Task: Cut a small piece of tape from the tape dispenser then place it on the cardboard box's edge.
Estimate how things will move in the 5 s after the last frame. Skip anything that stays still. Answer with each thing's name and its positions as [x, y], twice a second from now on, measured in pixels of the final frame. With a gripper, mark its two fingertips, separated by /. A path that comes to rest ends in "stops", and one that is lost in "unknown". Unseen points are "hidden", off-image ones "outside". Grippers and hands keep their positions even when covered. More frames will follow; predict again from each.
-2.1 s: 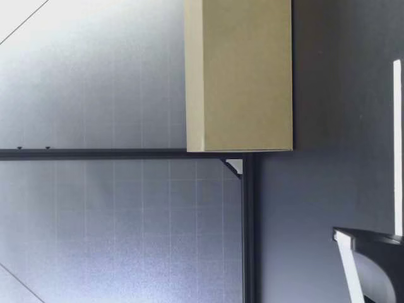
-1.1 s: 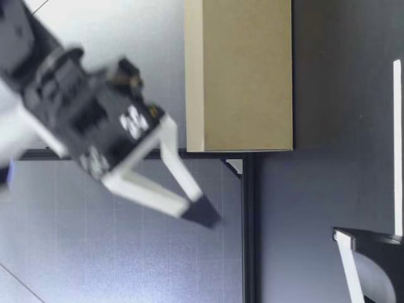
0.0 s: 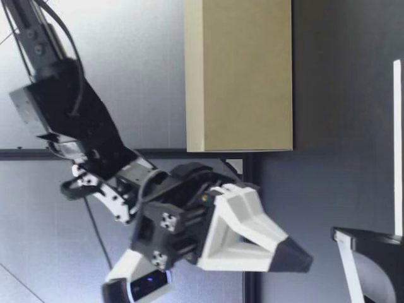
small piece of white translucent tape: [349, 263] [349, 263] [349, 263] [349, 263] [342, 266] [339, 255] [339, 234] [339, 213] [314, 189] [273, 164] [172, 151]
left gripper: [308, 266]/[311, 261] [332, 265]/[339, 257] [340, 269]/[344, 258] [349, 275]/[355, 261] [345, 276]/[347, 272] [341, 263]/[343, 260] [341, 241]/[343, 238] [341, 219]/[343, 216] [315, 195]/[318, 193] [273, 170]/[275, 169] [172, 157]/[173, 155]

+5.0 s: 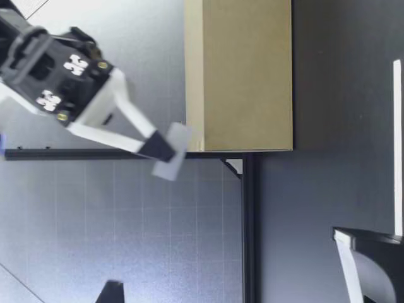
small piece of white translucent tape: [172, 151] [128, 172] [121, 177] [122, 177] [125, 178] [129, 173] [153, 145] [173, 146] [194, 147] [202, 148] [203, 149]
left gripper: [172, 157]/[173, 155] [126, 179]/[128, 177] [117, 184]/[119, 182] [120, 184]/[122, 182] [126, 179]/[129, 177] [132, 155]/[135, 153] [117, 130]/[119, 128] [146, 135]/[148, 133] [175, 140]/[177, 138] [196, 144]/[198, 142] [199, 151]/[200, 149]
right gripper: [112, 282]/[117, 281] [107, 222]/[116, 219] [110, 201]/[119, 201] [115, 191]/[121, 191] [119, 187]/[121, 187] [125, 176]/[128, 176] [145, 153]/[149, 154] [169, 154]/[172, 154] [192, 154]/[195, 155] [201, 155]/[204, 155] [198, 155]/[208, 159]

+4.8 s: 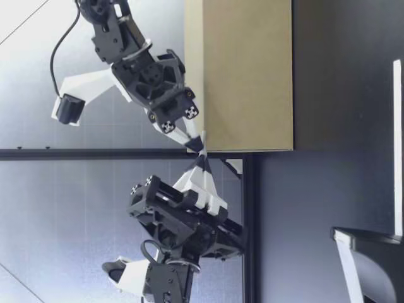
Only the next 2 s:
left gripper: [199, 150]/[201, 148] [198, 153]/[200, 151] [145, 155]/[147, 153] [91, 130]/[94, 128] [59, 115]/[62, 113]
right gripper: [201, 155]/[204, 155] [194, 155]/[213, 164] [174, 162]/[192, 174] [118, 175]/[130, 180] [85, 183]/[92, 184]

